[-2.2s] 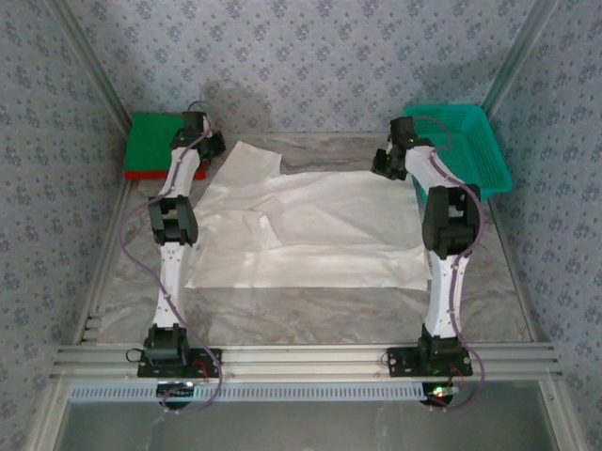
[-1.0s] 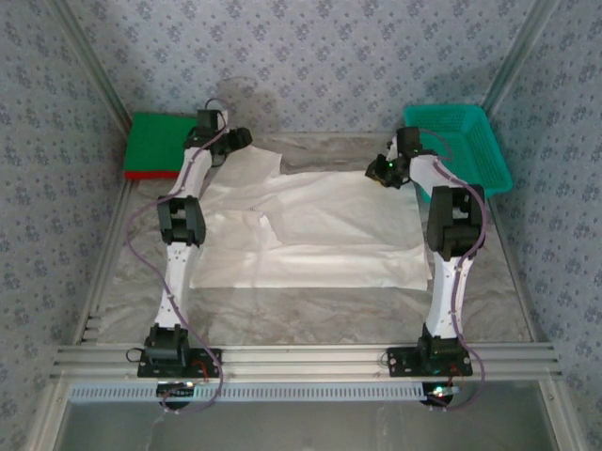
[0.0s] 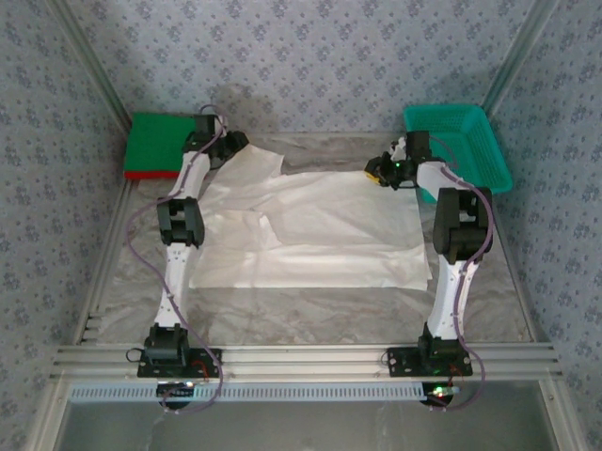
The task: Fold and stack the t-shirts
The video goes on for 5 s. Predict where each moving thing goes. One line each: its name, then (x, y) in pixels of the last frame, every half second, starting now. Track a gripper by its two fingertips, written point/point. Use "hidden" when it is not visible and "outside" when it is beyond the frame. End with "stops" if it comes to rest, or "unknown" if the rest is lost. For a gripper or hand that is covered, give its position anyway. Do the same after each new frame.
robot's left gripper: (243, 146)/(248, 142) (251, 150)/(251, 150) (237, 141)/(237, 141) (233, 139)/(251, 137) (233, 152)/(252, 146) (241, 146)/(254, 138) (254, 151)/(257, 150) (251, 154)/(251, 154) (241, 154)/(241, 154) (230, 126)/(230, 126) (223, 133)/(223, 133)
robot's right gripper: (364, 171)/(368, 175) (365, 168)/(368, 172) (363, 155)/(369, 158) (369, 164)/(375, 166) (358, 171)/(363, 175) (357, 161)/(360, 165) (361, 152)/(363, 156) (357, 150)/(360, 154) (359, 157)/(364, 160) (377, 155)/(383, 157) (386, 166)/(393, 168)

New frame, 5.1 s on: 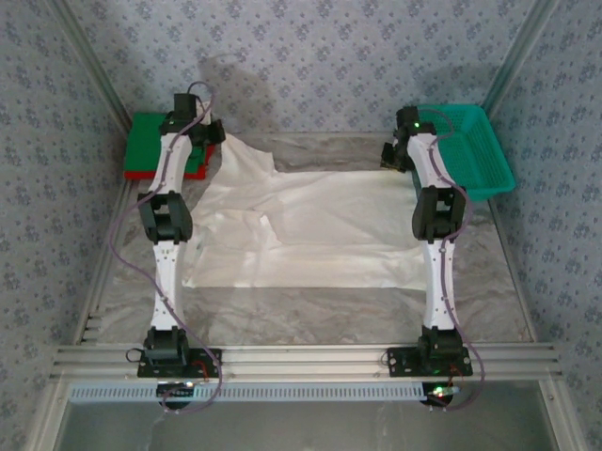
white t-shirt: (301, 225) (298, 221) (295, 219) (295, 219) (295, 219) (295, 219) (295, 218) (295, 218) (295, 216) (297, 210) (300, 206)
robot's left gripper: (222, 137)/(222, 137) (200, 140)/(200, 140) (202, 139)/(202, 139) (204, 138)/(204, 138) (206, 137)/(206, 137) (207, 133)/(207, 133) (208, 133)/(208, 133) (209, 131)/(209, 131) (209, 125)/(209, 125) (221, 119)/(221, 119) (217, 124)/(217, 124)
robot's right gripper: (387, 167)/(394, 169) (383, 165)/(392, 168) (378, 150)/(390, 155) (382, 149)/(394, 156) (381, 152)/(394, 158) (371, 156)/(379, 160) (381, 157)/(393, 162) (383, 160)/(390, 163) (375, 158)/(375, 158) (389, 137)/(390, 137) (393, 146)/(393, 146)

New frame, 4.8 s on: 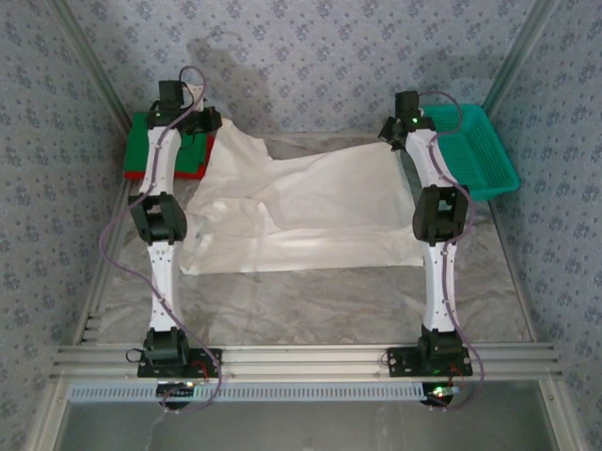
white t-shirt: (300, 206) (301, 207) (301, 210) (301, 218) (301, 227) stops
robot's left gripper: (221, 120)/(221, 120) (215, 131)/(215, 131) (205, 146)/(205, 146) (201, 162)/(201, 162) (194, 190)/(194, 190) (192, 195)/(192, 195) (195, 212)/(209, 209) (236, 196)/(253, 196) (242, 201)/(249, 201) (239, 206)/(239, 206) (254, 232)/(258, 232)
robot's right gripper: (393, 137)/(393, 138) (394, 149)/(395, 149) (403, 146)/(404, 146) (401, 158)/(401, 158) (402, 178)/(402, 178) (404, 178)/(405, 178) (403, 190)/(412, 194) (375, 191)/(382, 194) stops

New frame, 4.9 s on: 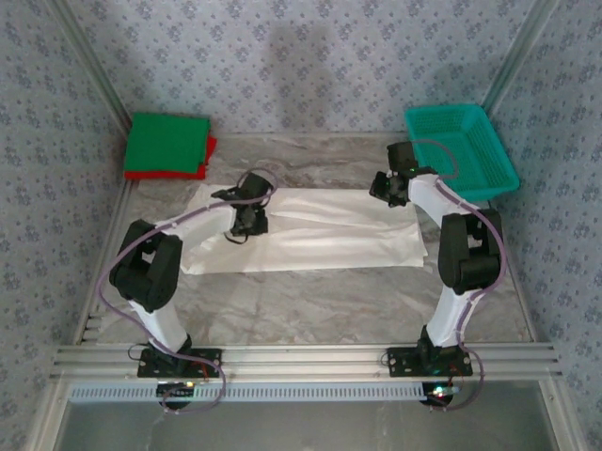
white t-shirt: (301, 229) (301, 229) (301, 229) (302, 230) (306, 228) (294, 234) (291, 236) (296, 237) (305, 238) (313, 238) (315, 236)
robot's left gripper: (251, 227)/(255, 227) (228, 215)/(241, 213) (235, 208)/(235, 208) (229, 225)/(229, 225) (239, 202)/(239, 202) (278, 144)/(278, 144) (238, 172)/(238, 172) (244, 205)/(244, 205) (277, 175)/(277, 175) (283, 177)/(283, 177) (269, 163)/(269, 163)
robot's right gripper: (376, 191)/(384, 195) (374, 193)/(382, 197) (375, 196)/(377, 197) (374, 204)/(375, 204) (381, 228)/(381, 228) (328, 272)/(329, 272) (342, 237)/(343, 237) (311, 210)/(311, 210) (338, 213)/(339, 213) (347, 210)/(348, 210) (343, 185)/(344, 185)

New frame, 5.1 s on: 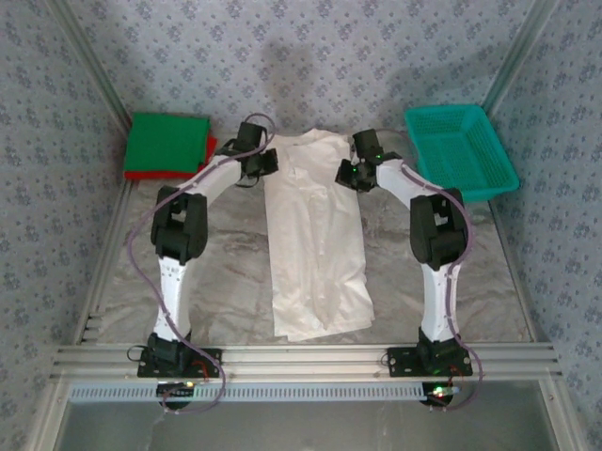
white t-shirt: (316, 236) (314, 231) (311, 226) (310, 224) stops
robot's left gripper: (273, 165)/(273, 165) (282, 163)/(282, 163) (273, 155)/(276, 153) (239, 154)/(251, 149) (252, 286)/(269, 280) (258, 301)/(275, 296) (267, 310)/(283, 306) (270, 309)/(284, 307) (282, 311)/(293, 310) (285, 306)/(285, 306) (273, 306)/(273, 306)
robot's right gripper: (341, 181)/(342, 181) (339, 184)/(340, 184) (336, 175)/(336, 175) (340, 184)/(346, 187) (359, 275)/(369, 280) (360, 294)/(371, 301) (359, 295)/(370, 301) (359, 295)/(370, 301) (359, 295)/(370, 301) (357, 296)/(367, 302) (342, 296)/(353, 301)

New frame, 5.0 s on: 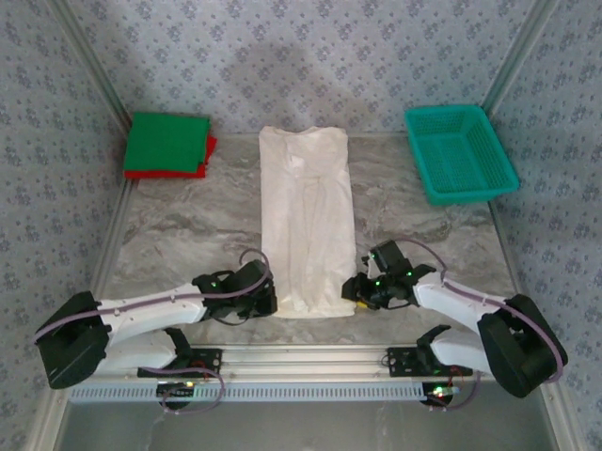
white t-shirt: (307, 224) (305, 225) (306, 225) (307, 209) (307, 200) (308, 197) (308, 195) (309, 195) (309, 195) (309, 195) (304, 200)
robot's left gripper: (273, 306)/(273, 306) (269, 308)/(269, 308) (267, 316)/(267, 316) (269, 258)/(269, 258) (271, 224)/(271, 224) (269, 202)/(275, 201) (260, 196)/(272, 195) (286, 225)/(291, 225) (271, 186)/(275, 186) (277, 204)/(282, 204) (273, 238)/(274, 238)
robot's right gripper: (343, 296)/(353, 301) (342, 302)/(342, 302) (348, 312)/(349, 313) (344, 253)/(345, 254) (346, 229)/(347, 230) (343, 204)/(345, 206) (345, 188)/(352, 194) (331, 223)/(331, 223) (326, 224)/(327, 224) (327, 214)/(327, 214) (333, 235)/(334, 236)

